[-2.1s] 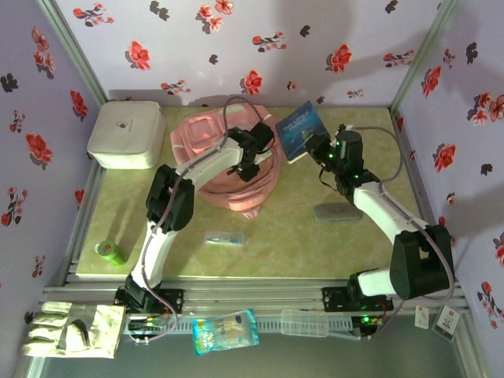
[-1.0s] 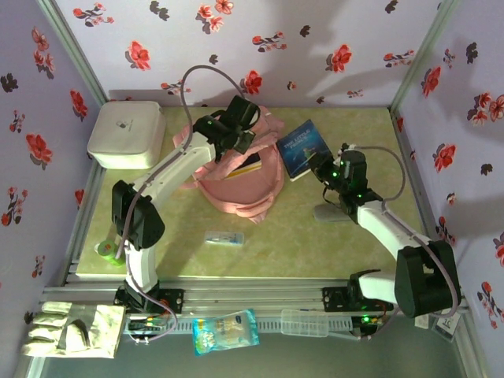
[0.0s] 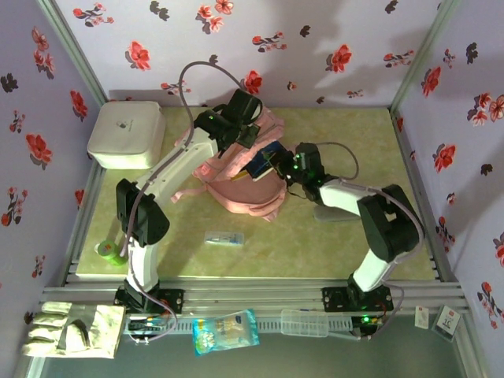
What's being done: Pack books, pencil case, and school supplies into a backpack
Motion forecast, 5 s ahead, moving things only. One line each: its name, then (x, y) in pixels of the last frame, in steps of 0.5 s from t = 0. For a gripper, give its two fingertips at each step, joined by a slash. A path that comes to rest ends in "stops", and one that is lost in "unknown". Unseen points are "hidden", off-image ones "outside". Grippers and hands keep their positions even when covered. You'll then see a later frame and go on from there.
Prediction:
pink backpack: (235, 161) (236, 161) (237, 160) (239, 160) (239, 160) (239, 160) (238, 160) (243, 156) (248, 151) (254, 146) (256, 144)
blue book: (260, 155) (246, 154) (246, 154) (249, 154) hidden hidden hidden hidden hidden hidden hidden
robot's left gripper: (244, 127)/(244, 128) (244, 128)/(245, 128) (243, 128)/(244, 128) (248, 136)/(259, 138) (197, 147)/(216, 140) (185, 174)/(196, 168) (187, 175)/(196, 170) (196, 169)/(197, 169) (219, 173)/(220, 172) (223, 172)/(224, 172) (228, 169)/(229, 168)
robot's right gripper: (269, 158)/(270, 160) (257, 158)/(258, 161) (255, 156)/(260, 165) (297, 151)/(305, 166) (293, 158)/(306, 171) (284, 176)/(298, 187) (283, 176)/(297, 187) (283, 173)/(294, 182) (298, 143)/(310, 151) (302, 140)/(318, 147) (252, 184)/(262, 184)

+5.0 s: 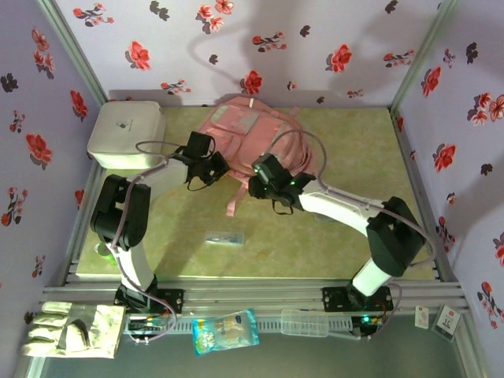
pink backpack: (256, 144) (257, 143) (259, 142) (261, 141) (261, 141) (261, 141) (261, 141) (258, 142) (256, 143) (251, 143) (242, 144)
robot's left gripper: (228, 169)/(229, 168) (230, 168)/(231, 167) (231, 168)/(232, 167) (236, 169)/(236, 168) (235, 169)/(236, 168) (235, 167)/(236, 166) (233, 167)/(233, 166) (226, 165)/(226, 164) (225, 165)/(225, 164) (222, 164)/(224, 163) (202, 167)/(212, 159)
robot's right gripper: (252, 184)/(262, 184) (246, 182)/(253, 182) (251, 178)/(254, 178) (260, 180)/(262, 180) (264, 181)/(269, 181) (265, 180)/(269, 180) (282, 185)/(283, 185) (280, 184)/(285, 184) (280, 183)/(282, 183) (281, 185)/(282, 185) (240, 186)/(241, 186)

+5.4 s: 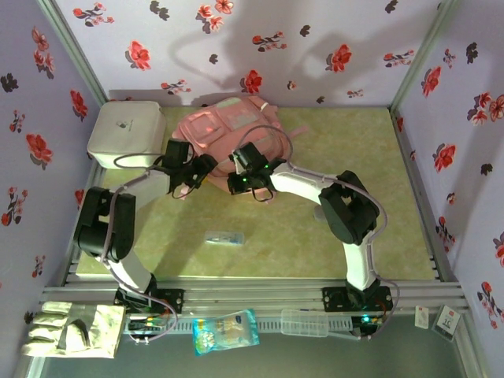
robot's left gripper: (207, 174)/(216, 163) (212, 177)/(217, 169) (215, 175)/(215, 175) (215, 175)/(215, 175) (220, 176)/(220, 175) (212, 171)/(214, 170) (195, 168)/(206, 161) (216, 180)/(224, 171) (219, 181)/(219, 181) (219, 179)/(219, 179) (201, 171)/(217, 167)
robot's right gripper: (229, 185)/(229, 185) (228, 185)/(229, 185) (233, 188)/(236, 188) (257, 185)/(258, 185) (282, 177)/(282, 177) (253, 190)/(254, 190) (247, 186)/(247, 186) (247, 186)/(248, 186) (268, 181)/(268, 181) (280, 175)/(280, 175) (266, 176)/(266, 176)

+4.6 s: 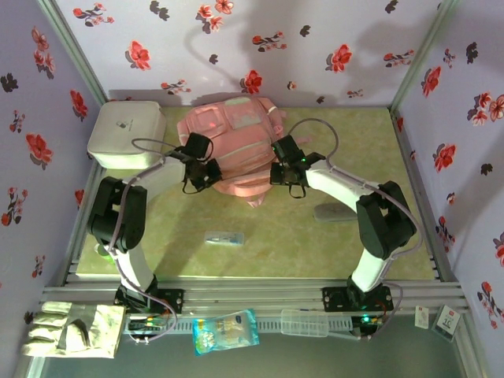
pink backpack: (233, 146) (233, 147) (232, 148) (232, 149) (232, 154) (231, 160) (232, 161) (239, 164) stops
robot's left gripper: (217, 178)/(217, 177) (206, 168)/(223, 166) (240, 174)/(251, 179) (247, 180)/(249, 181) (242, 184)/(242, 184) (231, 194)/(231, 194) (230, 196)/(230, 196) (224, 184)/(236, 193) (234, 172)/(247, 188) (240, 167)/(248, 181) (242, 169)/(248, 185)
robot's right gripper: (279, 175)/(279, 175) (263, 176)/(263, 176) (259, 179)/(259, 179) (265, 178)/(265, 178) (278, 171)/(278, 171) (282, 163)/(282, 163) (282, 160)/(283, 160) (291, 170)/(291, 170) (292, 155)/(311, 160) (295, 150)/(315, 156) (293, 149)/(312, 155)

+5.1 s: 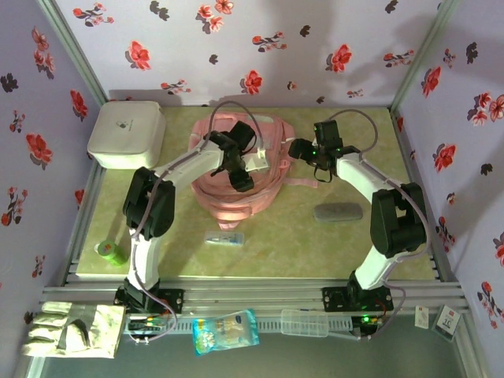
robot's left gripper: (242, 169)/(248, 184) (245, 167)/(245, 168) (239, 161)/(239, 162) (238, 161)/(238, 162) (236, 161)/(237, 162) (236, 162)/(237, 162) (236, 161)/(236, 162) (236, 161)/(236, 162) (239, 160)/(239, 161) stops
robot's right gripper: (293, 148)/(312, 155) (283, 145)/(299, 152) (274, 130)/(283, 135) (265, 133)/(273, 140) (269, 143)/(275, 148) (272, 147)/(274, 149) (273, 148)/(274, 149) (273, 153)/(275, 155) (265, 166)/(267, 167) (267, 169)/(272, 170) (269, 168)/(272, 168)

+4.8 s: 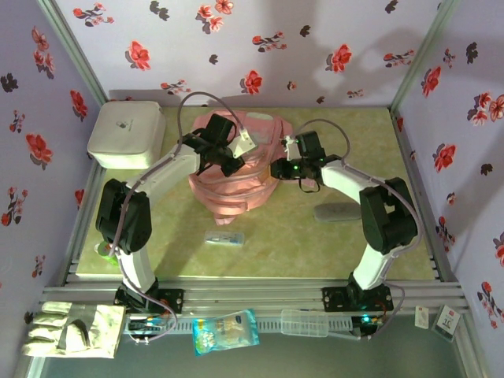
robot's left gripper: (240, 159)/(241, 160) (240, 159)/(241, 160) (243, 157)/(243, 157) (245, 158)/(246, 159) (246, 161)/(246, 161) (250, 159)/(251, 159) (249, 155)/(249, 155) (248, 155)/(249, 156) (228, 153)/(243, 157) (239, 177)/(256, 176) (243, 180)/(253, 178)
robot's right gripper: (269, 170)/(273, 170) (270, 166)/(270, 166) (265, 173)/(265, 173) (260, 176)/(260, 176) (264, 180)/(264, 180) (259, 180)/(263, 180) (274, 150)/(281, 160) (260, 141)/(265, 154) (253, 149)/(255, 152) stops

